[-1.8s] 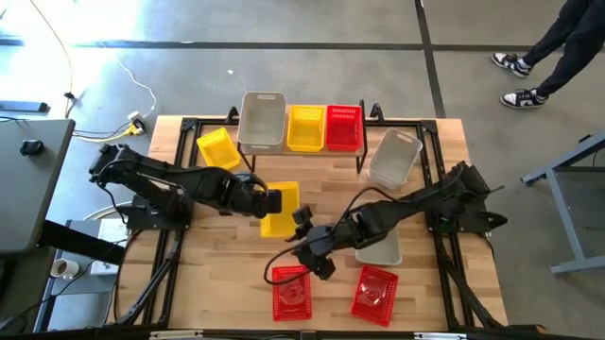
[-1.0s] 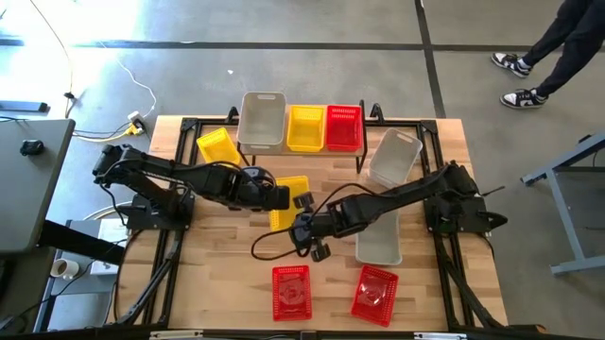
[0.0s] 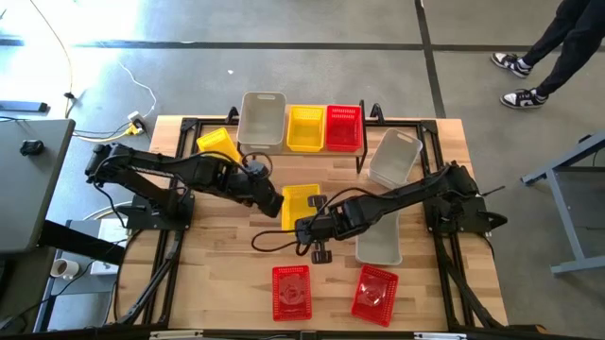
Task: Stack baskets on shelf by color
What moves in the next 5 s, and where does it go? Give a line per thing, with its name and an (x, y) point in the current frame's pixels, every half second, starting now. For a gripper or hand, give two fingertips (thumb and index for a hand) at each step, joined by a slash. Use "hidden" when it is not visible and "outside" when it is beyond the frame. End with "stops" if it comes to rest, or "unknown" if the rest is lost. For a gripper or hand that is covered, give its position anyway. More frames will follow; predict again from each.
yellow plastic basket: (301, 208) (300, 213) (297, 182) (302, 138) (304, 118) (304, 120) (304, 123) stops
robot's left gripper: (268, 197)/(275, 200) (259, 175)/(263, 180) (250, 162)/(254, 168) (249, 160)/(253, 166) (244, 143)/(249, 148) (238, 130)/(245, 134) (239, 129)/(245, 134) (239, 129)/(245, 134) (236, 140)/(242, 145) (229, 160)/(233, 166) (232, 176)/(235, 183)
robot's right gripper: (305, 231)/(305, 231) (302, 235)/(302, 235) (296, 204)/(296, 204) (303, 156)/(303, 156) (309, 139)/(309, 139) (309, 143)/(309, 143) (309, 142)/(309, 142) (309, 143)/(310, 135) (309, 143)/(310, 136) (310, 145)/(313, 138) (327, 171)/(331, 164)

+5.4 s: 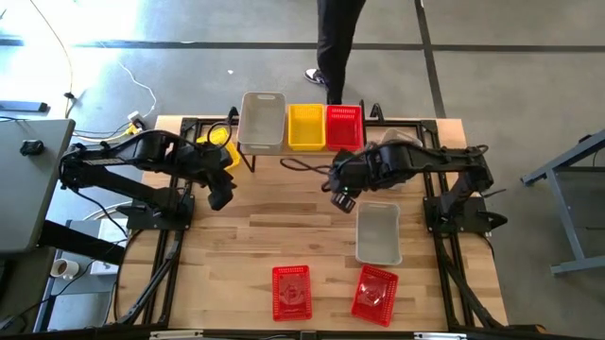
gray plastic basket: (378, 233) (378, 233) (378, 233) (378, 233) (378, 233) (371, 229) (355, 222) (333, 215) (308, 208) (297, 198) (286, 196)
hand on the left: outside outside outside outside outside outside outside (193, 30)/(210, 23) (172, 110)/(178, 115) (159, 122)/(166, 129) (159, 123)/(166, 130)
hand on the right: outside outside outside outside outside outside outside outside (162, 64)/(169, 69) (154, 72)/(161, 78) (154, 74)/(160, 80)
robot's left gripper: (234, 180)/(237, 186) (245, 184)/(249, 190) (249, 186)/(252, 193) (249, 186)/(252, 193) (249, 186)/(252, 193) (249, 185)/(252, 191) (261, 182)/(264, 189) (276, 197)/(277, 206) (276, 217)/(275, 227) (276, 228)/(274, 237) (275, 223)/(272, 231)
robot's right gripper: (344, 181)/(348, 174) (360, 199)/(364, 192) (384, 207)/(389, 203) (393, 223)/(400, 220) (391, 231)/(397, 230) (387, 227)/(387, 227) (372, 216)/(372, 216) (350, 207)/(350, 207) (325, 197)/(325, 197) (314, 190)/(314, 190) (305, 188)/(305, 188)

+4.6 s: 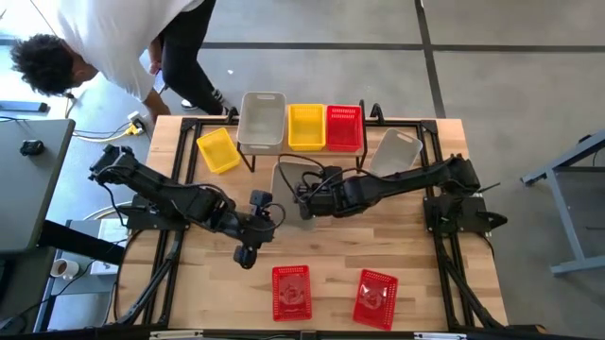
gray plastic basket: (295, 195) (284, 196) (281, 195) (279, 189) (267, 164) (256, 138) (250, 114) (252, 97) (255, 98) (259, 104) (261, 108)
hand on the left: (157, 125)/(164, 131) (160, 123)/(167, 130) (158, 123)/(164, 130) (153, 124)/(159, 132) (144, 127)/(151, 135) (136, 130)/(142, 138) (139, 125)/(146, 133) (156, 110)/(163, 116) stops
hand on the right: (152, 74)/(159, 79) (155, 74)/(160, 80) (153, 76)/(159, 82) (150, 78)/(157, 83) (144, 78)/(153, 85) (139, 78)/(148, 86) (139, 77)/(149, 86) (147, 76)/(157, 83) (152, 76)/(162, 81) stops
robot's left gripper: (276, 227)/(274, 236) (274, 221)/(272, 229) (273, 223)/(273, 224) (270, 225)/(270, 225) (266, 221)/(266, 221) (255, 194)/(255, 194) (246, 148)/(246, 148) (248, 132)/(248, 132) (248, 132)/(248, 132) (250, 136)/(250, 136) (252, 137)/(252, 137)
robot's right gripper: (312, 189)/(312, 189) (304, 190)/(304, 190) (304, 187)/(304, 187) (301, 189)/(306, 188) (304, 183)/(313, 181) (309, 176)/(317, 171) (311, 159)/(319, 154) (313, 143)/(321, 138) (317, 137)/(325, 132) stops

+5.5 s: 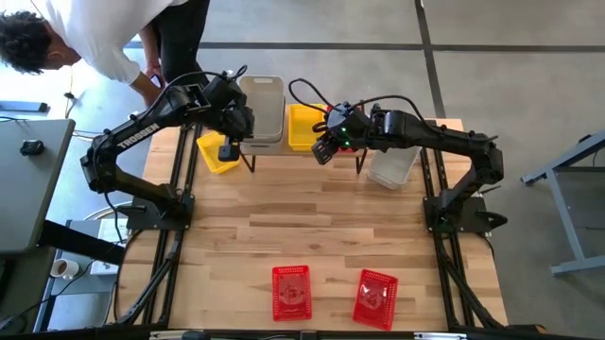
hand on the left: (155, 108)/(162, 114) (153, 110)/(160, 117) (154, 111)/(161, 118) (155, 113)/(162, 120) (154, 113)/(161, 120) (154, 114)/(160, 121) (153, 115)/(159, 122) (152, 115)/(158, 123) (144, 137)/(148, 145) (143, 139)/(147, 146) (147, 122)/(154, 129)
robot's left gripper: (252, 136)/(252, 137) (253, 132)/(252, 141) (254, 136)/(253, 145) (254, 139)/(254, 144) (254, 140)/(254, 140) (255, 135)/(255, 135) (256, 136)/(256, 136) (258, 135)/(258, 139) (253, 126)/(253, 135) (252, 152)/(251, 160) (256, 166)/(254, 175)
robot's right gripper: (318, 139)/(325, 133) (318, 139)/(325, 133) (320, 136)/(327, 130) (320, 136)/(327, 130) (320, 137)/(327, 131) (320, 137)/(327, 131) (320, 137)/(327, 131) (321, 138)/(329, 132) (317, 155)/(324, 149) (330, 214)/(336, 206) (352, 274)/(355, 263)

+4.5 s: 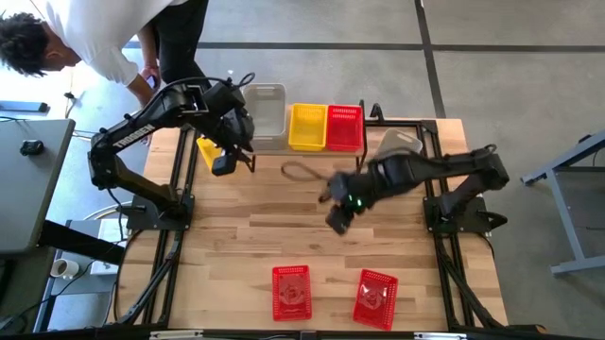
red plastic basket: (375, 299) (375, 299) (375, 299) (375, 299) (375, 299) (354, 293) (342, 253) (330, 194) (335, 135) (345, 106) (347, 106)
hand on the left: (143, 139)/(147, 145) (147, 121)/(154, 127) stops
robot's left gripper: (253, 153)/(251, 162) (257, 167)/(255, 175) (256, 165)/(255, 173) (256, 165)/(255, 173) (256, 165)/(255, 173) (256, 165)/(255, 173) (255, 158)/(254, 167) (252, 156)/(252, 165) (252, 156)/(252, 165) (252, 156)/(252, 164) (250, 151)/(251, 160)
robot's right gripper: (332, 218)/(337, 211) (353, 277)/(356, 266) (361, 323)/(361, 311) (370, 335)/(371, 323) (371, 326)/(373, 320) (354, 320)/(354, 320) (339, 279)/(339, 279) (327, 223)/(327, 223) (334, 159)/(334, 159) (344, 129)/(344, 129) (344, 131)/(344, 131)

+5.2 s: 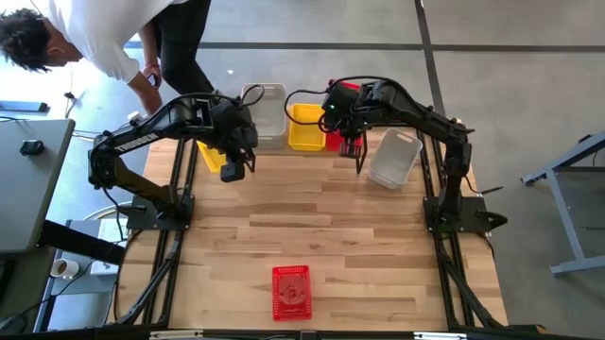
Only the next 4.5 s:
red plastic basket: (347, 107) (346, 110) (346, 113) (345, 117) (344, 121) (345, 121) stops
hand on the left: (148, 117)/(155, 124) (148, 117)/(155, 124) (148, 117)/(155, 124) (148, 117)/(155, 124) (148, 117)/(155, 124) (149, 117)/(155, 124) (151, 117)/(157, 124) (153, 117)/(159, 124) (153, 123)/(158, 131) (142, 129)/(150, 139)
hand on the right: (146, 77)/(156, 86) (146, 77)/(156, 86) (146, 77)/(157, 86) (146, 77)/(157, 86) (145, 77)/(156, 86) (145, 78)/(155, 86) (143, 84)/(152, 92) (138, 92)/(147, 99) (136, 93)/(145, 101) (134, 95)/(144, 103)
robot's left gripper: (250, 151)/(251, 160) (251, 149)/(251, 158) (252, 149)/(253, 157) (252, 149)/(253, 157) (251, 148)/(253, 156) (251, 148)/(253, 156) (250, 148)/(252, 156) (236, 155)/(239, 162) (219, 166)/(223, 173) (218, 181)/(223, 187)
robot's right gripper: (344, 131)/(344, 131) (361, 133)/(361, 133) (353, 135)/(353, 135) (348, 140)/(348, 140) (349, 143)/(349, 143) (351, 140)/(351, 140) (350, 144)/(351, 136) (350, 138)/(352, 129) stops

